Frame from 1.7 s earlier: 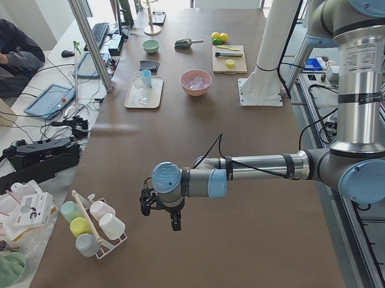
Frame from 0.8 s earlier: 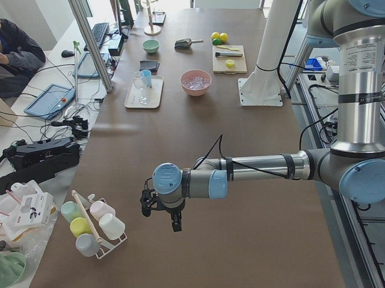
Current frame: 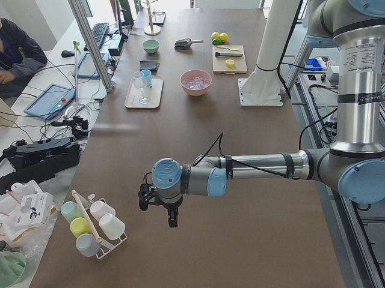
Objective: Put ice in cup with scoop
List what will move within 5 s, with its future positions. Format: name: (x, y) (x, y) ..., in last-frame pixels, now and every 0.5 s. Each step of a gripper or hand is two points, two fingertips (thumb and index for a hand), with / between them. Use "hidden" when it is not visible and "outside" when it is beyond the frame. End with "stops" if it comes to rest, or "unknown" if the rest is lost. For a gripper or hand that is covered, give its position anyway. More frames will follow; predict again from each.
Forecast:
metal scoop: (186, 43) (186, 43) (186, 43) (186, 43) (186, 43) (186, 43) (186, 43) (186, 38) (186, 35) stops
hand on the left: (1, 78)/(2, 83) (3, 82)/(6, 89) (4, 84)/(7, 91) (4, 84)/(8, 91) (4, 84)/(9, 92) (4, 84)/(9, 92) (4, 84)/(9, 92) (3, 81)/(7, 88) (2, 79)/(5, 86) outside outside
robot's left gripper: (174, 222)/(174, 199) (169, 199)/(173, 179) (170, 164)/(178, 149) (178, 138)/(187, 125) (186, 117)/(197, 107) (194, 103)/(207, 95) (190, 100)/(203, 93) (187, 101)/(201, 97) (187, 98)/(201, 99) (187, 100)/(200, 101) (185, 100)/(199, 101)
robot's right gripper: (193, 5)/(192, 0) (192, 15)/(192, 10) (194, 22)/(194, 18) (194, 31)/(196, 27) (197, 39)/(198, 34) (198, 44)/(199, 39) (199, 46)/(199, 42) (199, 43)/(199, 42) (199, 36)/(199, 35) (197, 32)/(196, 31) (195, 25)/(192, 25)

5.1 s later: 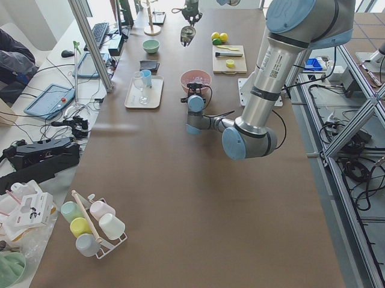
metal scoop: (188, 34) (189, 45) (193, 52) (197, 60) (197, 64) (195, 68) (194, 71) stops
robot's right gripper: (194, 25)/(191, 25) (192, 31)/(189, 31) (197, 38)/(195, 39) (200, 42)/(197, 43) (199, 46)/(196, 47) (200, 50)/(197, 50) (198, 55)/(195, 55) (198, 61)/(195, 61) (199, 61)/(197, 61) (199, 64)/(196, 64) (199, 65)/(196, 64)

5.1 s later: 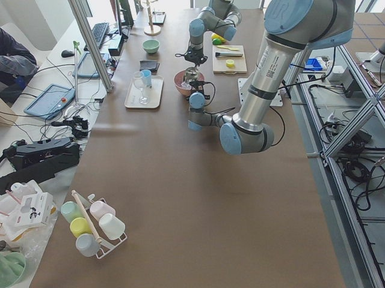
metal scoop: (192, 73) (192, 71) (193, 68) (193, 64) (191, 58) (187, 54) (181, 53) (172, 55) (161, 59) (155, 61) (155, 60)
robot's left gripper: (191, 97)/(204, 97) (191, 98)/(204, 98) (191, 99)/(204, 98) (191, 99)/(204, 98) (188, 99)/(201, 99) (184, 100)/(197, 100) (180, 101)/(194, 100) (175, 102)/(189, 101) (173, 103)/(187, 101) (170, 101)/(185, 99) (167, 98)/(181, 94)
robot's right gripper: (199, 65)/(197, 64) (201, 65)/(198, 64) (202, 63)/(199, 62) (203, 61)/(201, 60) (201, 58)/(199, 57) (200, 56)/(198, 55) (196, 52)/(194, 50) (187, 51)/(186, 50) (175, 52)/(174, 51) (170, 55)/(169, 54) (171, 53)/(169, 52)

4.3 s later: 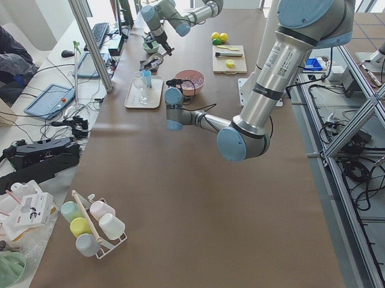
metal scoop: (155, 61) (155, 60) (156, 59) (156, 58) (156, 50) (157, 43) (162, 35) (177, 26) (182, 32) (186, 38) (188, 41)
robot's left gripper: (172, 102)/(187, 100) (167, 99)/(182, 96) (168, 98)/(182, 92) (168, 99)/(182, 94) (168, 102)/(181, 96) (160, 109)/(173, 101) (159, 129)/(171, 119) (163, 161)/(171, 145) (167, 202)/(169, 182) (173, 226)/(175, 204) (173, 233)/(175, 210)
robot's right gripper: (172, 54)/(170, 53) (170, 55)/(168, 53) (173, 50)/(172, 48) (172, 47)/(171, 45) (171, 46)/(170, 44) (170, 39)/(169, 37) (179, 27)/(178, 25) (193, 24)/(192, 22) (197, 31)/(197, 30) (200, 40)/(200, 39) (203, 42)/(203, 40)

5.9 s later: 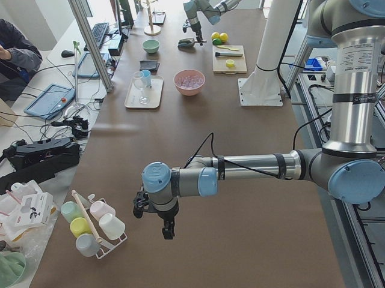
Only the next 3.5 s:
hand on the right: (2, 48)/(0, 52) (3, 48)/(0, 52) (3, 48)/(0, 53) (13, 47)/(11, 51) (44, 41)/(47, 42) (73, 36)/(79, 34) (84, 33)/(89, 30) (95, 30)/(100, 26)
robot's right gripper: (202, 45)/(203, 42) (196, 39)/(197, 34) (187, 14)/(186, 9) (191, 1)/outside (195, 2)/outside (196, 3)/outside stops

